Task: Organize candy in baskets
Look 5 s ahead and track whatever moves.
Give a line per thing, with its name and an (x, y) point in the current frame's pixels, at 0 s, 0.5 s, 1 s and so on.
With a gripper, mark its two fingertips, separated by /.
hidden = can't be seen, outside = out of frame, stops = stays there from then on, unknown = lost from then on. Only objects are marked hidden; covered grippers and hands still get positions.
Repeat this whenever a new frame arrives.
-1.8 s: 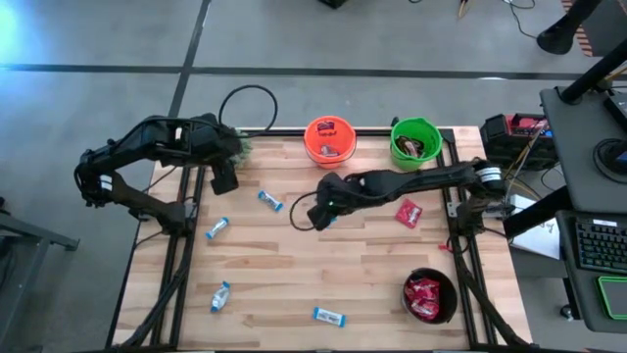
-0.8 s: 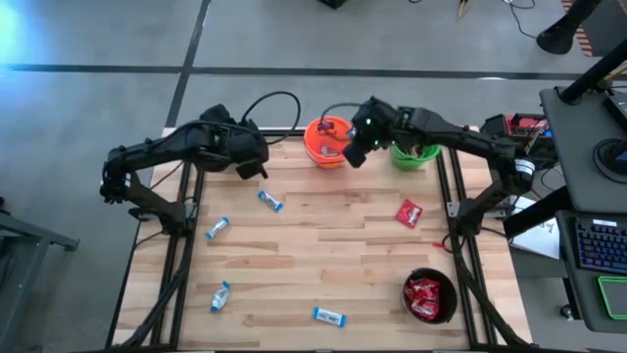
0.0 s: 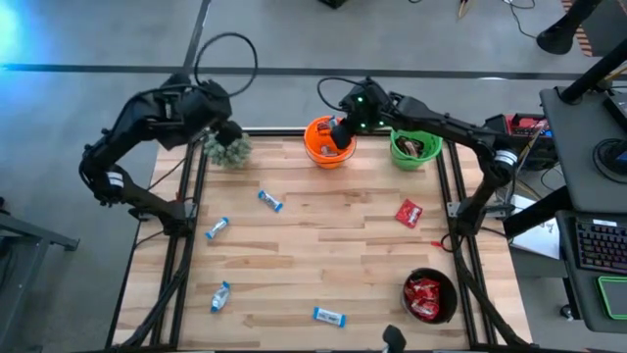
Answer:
blue and white candy bar: (333, 125) (325, 126) (324, 139) (323, 149) hidden hidden hidden hidden (322, 148) stops
robot's left gripper: (215, 97)/(223, 105) (212, 88)/(219, 97) (211, 83)/(219, 91) (204, 76)/(216, 88) (216, 87)/(227, 100) (228, 100)/(235, 115) (241, 118)/(243, 135) (249, 152)/(247, 164) (260, 172)/(258, 183) (264, 183)/(262, 194) (270, 193)/(267, 203)
robot's right gripper: (335, 128)/(335, 128) (327, 129)/(327, 129) (325, 132)/(326, 132) (324, 135)/(329, 129) (315, 151)/(319, 145) (302, 159)/(307, 153) (308, 163)/(312, 158) (314, 161)/(318, 155) (325, 163)/(329, 156) (332, 156)/(335, 149) (332, 156)/(336, 149)

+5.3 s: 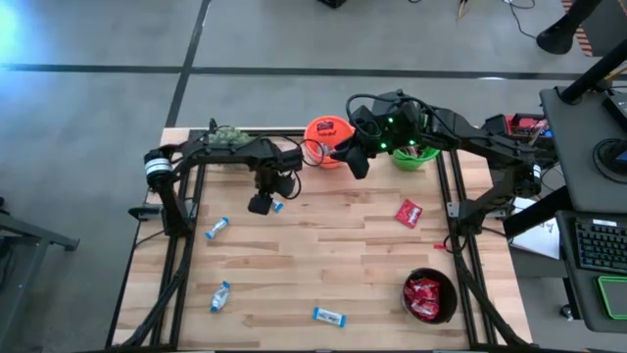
robot's left gripper: (270, 195)/(266, 205) (270, 194)/(267, 204) (261, 183)/(264, 192) (250, 189)/(256, 197) (250, 191)/(259, 197) (253, 186)/(263, 192) (256, 194)/(265, 200) (264, 196)/(270, 203) stops
robot's right gripper: (332, 156)/(336, 149) (332, 156)/(336, 149) (332, 156)/(336, 149) (333, 156)/(336, 149) (334, 157)/(337, 149) (336, 158)/(340, 152) (342, 164)/(346, 157) stops

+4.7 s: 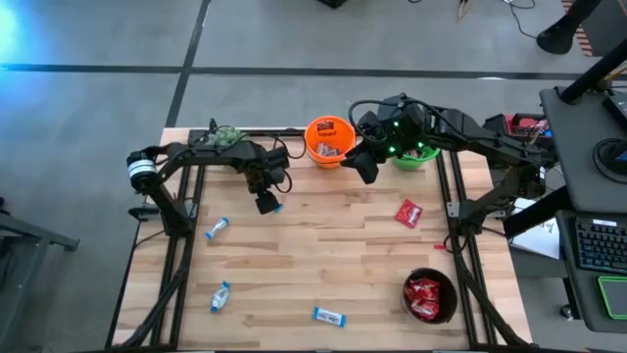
blue and white candy bar: (270, 201) (270, 201) (270, 201) hidden hidden (276, 190) (278, 187) (280, 184) stops

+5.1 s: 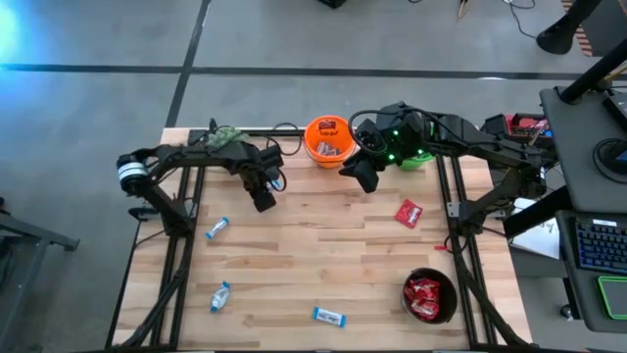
blue and white candy bar: (276, 180) (289, 156) (302, 131) (312, 132) (311, 132) (313, 135) (342, 133) (366, 123) (363, 118) (335, 128) (332, 144)
robot's left gripper: (262, 196)/(262, 196) (272, 174)/(272, 174) (298, 144)/(298, 144) (310, 145)/(310, 145) (309, 140)/(309, 140) (307, 132)/(308, 134) (301, 120)/(305, 132) (274, 107)/(279, 120) (262, 109)/(267, 122) (255, 114)/(261, 126) (254, 115)/(259, 128)
robot's right gripper: (341, 172)/(344, 166) (337, 168)/(340, 160) (310, 143)/(314, 136) (309, 131)/(313, 124) (313, 128)/(313, 127) (315, 128)/(315, 127) (337, 128)/(337, 128) (374, 124)/(374, 124) (360, 117)/(360, 117) (332, 123)/(332, 122) (333, 129)/(336, 122)

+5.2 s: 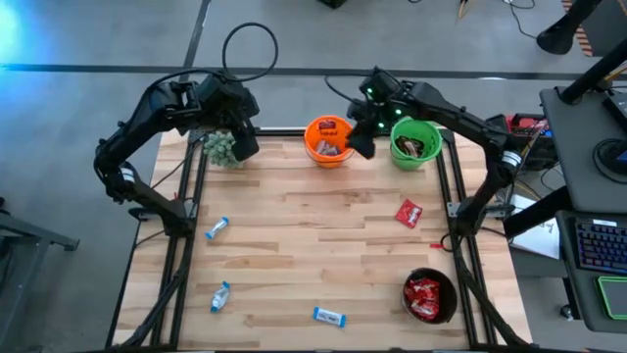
red candy packet: (409, 213) (409, 213) (409, 213) (409, 213) (409, 213) (409, 213) (409, 213) (409, 214) (409, 213) (409, 210) (420, 233)
robot's left gripper: (253, 116)/(259, 128) (247, 117)/(252, 130) (236, 120)/(241, 133) stops
robot's right gripper: (344, 144)/(346, 138) (362, 174)/(364, 169) (373, 176)/(379, 169) (393, 198)/(402, 191) (394, 211)/(404, 206) (401, 215)/(412, 213) (404, 215)/(416, 214) (406, 216)/(415, 215) (411, 215)/(411, 215) (408, 206)/(408, 206) (407, 229)/(407, 229)

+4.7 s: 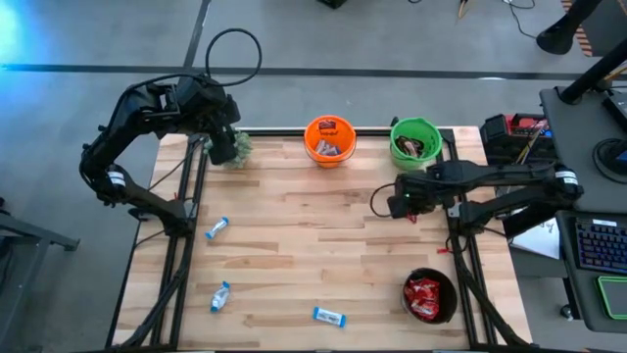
red candy packet: (411, 211) (425, 248) (430, 283) (428, 295) stops
robot's left gripper: (234, 118)/(238, 132) (234, 118)/(238, 132) (233, 118)/(237, 132) (233, 118)/(237, 132) (236, 120)/(241, 133) (246, 134)/(253, 146) (243, 144)/(254, 153) (219, 186)/(229, 194) (211, 207)/(220, 215) (215, 217)/(224, 224) (218, 219)/(228, 224)
robot's right gripper: (409, 210)/(409, 210) (415, 245)/(415, 245) (435, 286)/(435, 286) (430, 296)/(433, 295) (421, 283)/(430, 279) (411, 256)/(419, 248) (427, 239)/(433, 229) (429, 236)/(434, 226) (424, 228)/(431, 219) (419, 218)/(426, 210) (417, 212)/(423, 203)

